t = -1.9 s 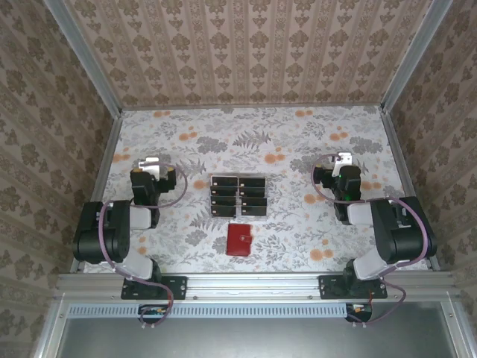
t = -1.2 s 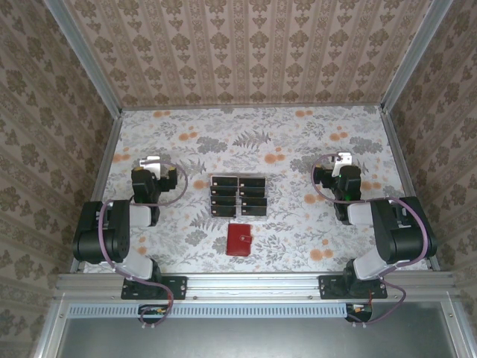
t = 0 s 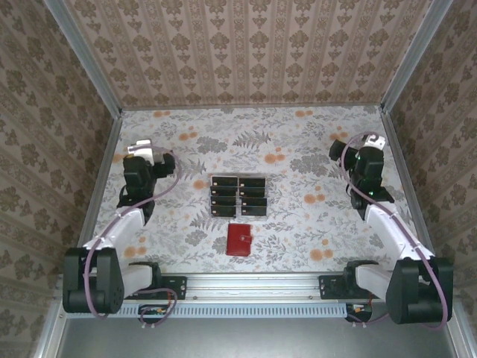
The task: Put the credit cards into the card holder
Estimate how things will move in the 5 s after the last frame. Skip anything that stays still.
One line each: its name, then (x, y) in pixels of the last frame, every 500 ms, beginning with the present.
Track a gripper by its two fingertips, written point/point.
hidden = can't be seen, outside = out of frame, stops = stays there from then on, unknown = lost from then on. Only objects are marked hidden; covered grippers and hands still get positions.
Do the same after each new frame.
clear display stand with black cards: (238, 196) (238, 196) (238, 196) (238, 196) (245, 191) (273, 181) (290, 175) (291, 175) (291, 175) (293, 170) (296, 166)
robot's left gripper: (138, 154)/(166, 151) (169, 167)/(195, 164) (192, 184)/(216, 182) (201, 186)/(223, 182) (216, 180)/(238, 177) (245, 164)/(266, 162) (268, 154)/(288, 153) (234, 138)/(255, 134) (201, 166)/(224, 161) (192, 176)/(216, 171) (190, 186)/(213, 180)
robot's right gripper: (340, 142)/(366, 152) (285, 173)/(305, 174) (265, 213)/(287, 210) (264, 217)/(287, 214) (272, 208)/(296, 209) (300, 199)/(323, 207) (306, 195)/(328, 204) (267, 203)/(287, 206) (236, 194)/(255, 196) (240, 183)/(258, 186) (250, 171)/(268, 175)

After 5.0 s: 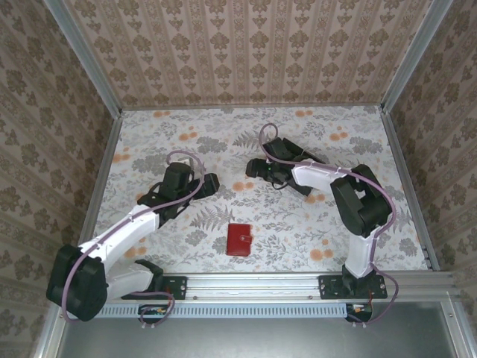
red card holder wallet: (239, 239) (239, 239) (238, 237) (237, 232) (236, 228) (237, 211) (238, 207) (234, 207) (229, 199) (225, 196) (222, 194)
robot's left gripper: (190, 186)/(213, 180) (189, 192)/(213, 186) (193, 200)/(217, 197) (194, 201)/(218, 198) (194, 203)/(218, 200) (198, 202)/(222, 199) (200, 201)/(224, 199) (201, 201)/(224, 198) (198, 192)/(219, 184) (205, 184)/(220, 174) (213, 183)/(221, 176)
robot's right gripper: (250, 171)/(268, 175) (245, 200)/(261, 201) (248, 231)/(262, 230) (245, 238)/(254, 237) (245, 228)/(246, 228) (246, 202)/(249, 202) (242, 202)/(252, 204) (243, 205)/(244, 205) (240, 196)/(241, 196) (237, 193)/(237, 193) (234, 190)/(235, 191)

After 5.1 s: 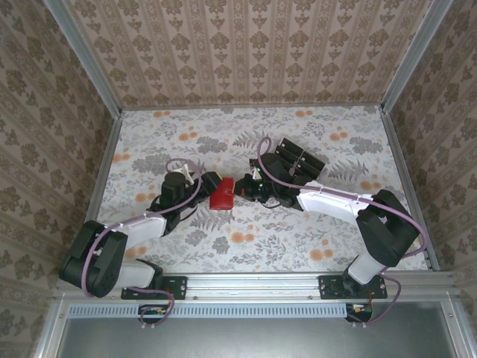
red card holder wallet: (221, 194) (223, 194) (224, 195) (223, 195) (223, 196) (224, 198) (224, 202) (225, 207) (226, 210) (230, 212) (230, 213)
robot's left gripper: (214, 183)/(221, 176) (218, 179)/(219, 178) (220, 179)/(220, 178) (219, 177)/(219, 177) (218, 179)/(219, 179) (219, 181)/(219, 181) (215, 193)/(223, 188) (211, 197)/(223, 191) (210, 200)/(223, 195) (203, 210)/(216, 206) (197, 214)/(211, 211)
robot's right gripper: (234, 190)/(234, 190) (233, 189)/(242, 193) (223, 186)/(238, 187) (223, 193)/(238, 193) (231, 192)/(231, 192) (247, 191)/(248, 191) (241, 193)/(242, 193) (237, 194)/(238, 194) (238, 195)/(239, 195) (252, 206)/(253, 206) (256, 206)/(263, 207)

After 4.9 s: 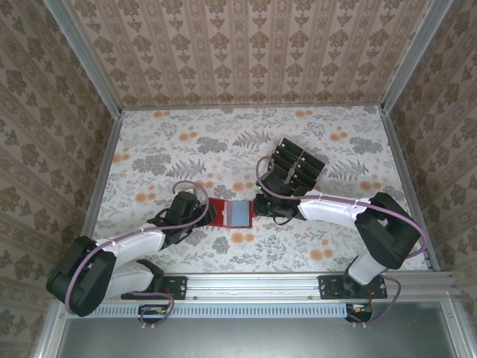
robot's left gripper: (198, 214)/(211, 210) (196, 215)/(210, 211) (195, 214)/(210, 210) (187, 208)/(205, 207) (183, 190)/(205, 194) (191, 189)/(211, 195) (194, 208)/(214, 210) (190, 206)/(211, 207) (185, 217)/(206, 217) stops
robot's right gripper: (256, 207)/(261, 207) (260, 200)/(272, 202) (234, 201)/(246, 202) (233, 206)/(245, 206) (235, 208)/(249, 208) (239, 207)/(254, 207) (235, 202)/(249, 201) (233, 203)/(247, 203) (234, 207)/(247, 207) (232, 208)/(244, 207) (233, 204)/(246, 203)

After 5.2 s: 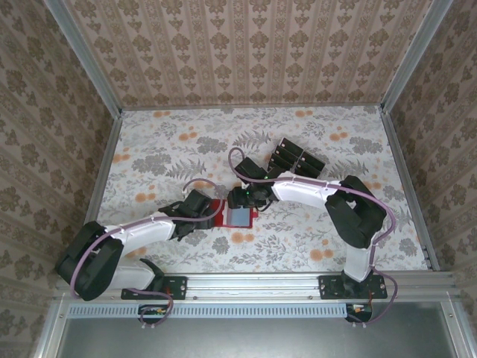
robot's left gripper: (188, 216)/(208, 216) (188, 216)/(208, 216) (188, 215)/(208, 215) (192, 211)/(212, 211) (201, 214)/(220, 216) (208, 215)/(227, 218) stops
robot's right gripper: (232, 204)/(246, 203) (231, 208)/(244, 207) (225, 208)/(238, 208) (223, 208)/(236, 208) (222, 208)/(235, 209) (221, 208)/(235, 209) (220, 208)/(235, 209) (225, 207)/(240, 209) (226, 206)/(241, 208) (227, 206)/(243, 209) (223, 203)/(238, 206)

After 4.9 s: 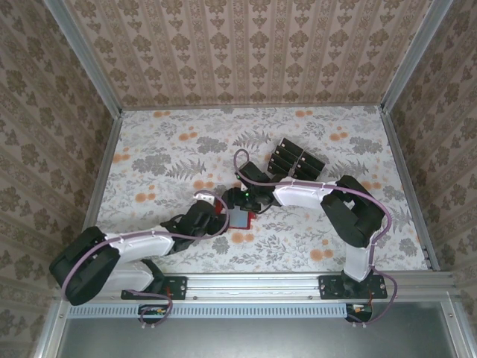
red card holder wallet: (227, 214) (228, 214) (228, 215) (228, 215) (229, 214) (230, 214) (238, 214) (246, 213) stops
robot's left gripper: (206, 214)/(225, 217) (197, 206)/(217, 208) (185, 208)/(206, 207) (186, 212)/(208, 212) (185, 210)/(211, 209) (187, 211)/(213, 210) (193, 208)/(218, 208) (202, 203)/(227, 204) (203, 199)/(227, 200) (199, 196)/(224, 196) (199, 196)/(223, 196)
robot's right gripper: (225, 204)/(240, 207) (211, 198)/(226, 200) (204, 205)/(220, 206) (221, 196)/(238, 196) (248, 208)/(262, 206) (261, 209)/(262, 208) (270, 203)/(270, 203) (269, 206)/(282, 204) (282, 176)/(300, 175) (291, 172)/(304, 170) (293, 181)/(305, 178)

